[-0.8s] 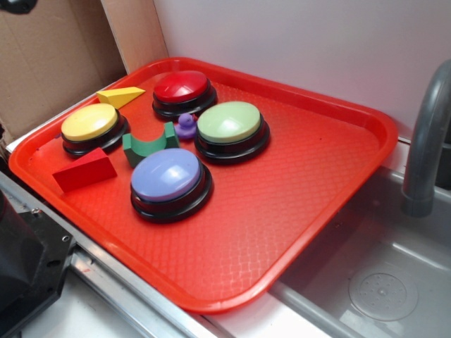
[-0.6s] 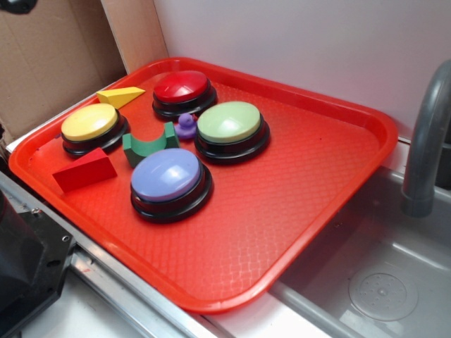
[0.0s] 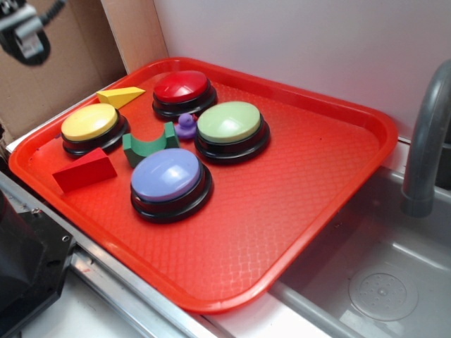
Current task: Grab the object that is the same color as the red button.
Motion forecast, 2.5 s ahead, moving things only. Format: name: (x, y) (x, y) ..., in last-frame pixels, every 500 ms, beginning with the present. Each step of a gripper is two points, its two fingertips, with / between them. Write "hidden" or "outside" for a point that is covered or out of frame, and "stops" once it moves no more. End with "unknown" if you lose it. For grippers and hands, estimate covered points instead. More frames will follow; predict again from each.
red triangular block: (86, 171) (86, 171) (86, 171) (86, 166) (85, 158) (85, 152)
robot's right gripper: (20, 40)/(46, 55) (40, 91)/(70, 115) (59, 136)/(87, 159) (72, 167)/(98, 188) (76, 175)/(94, 187) (78, 141)/(91, 147)

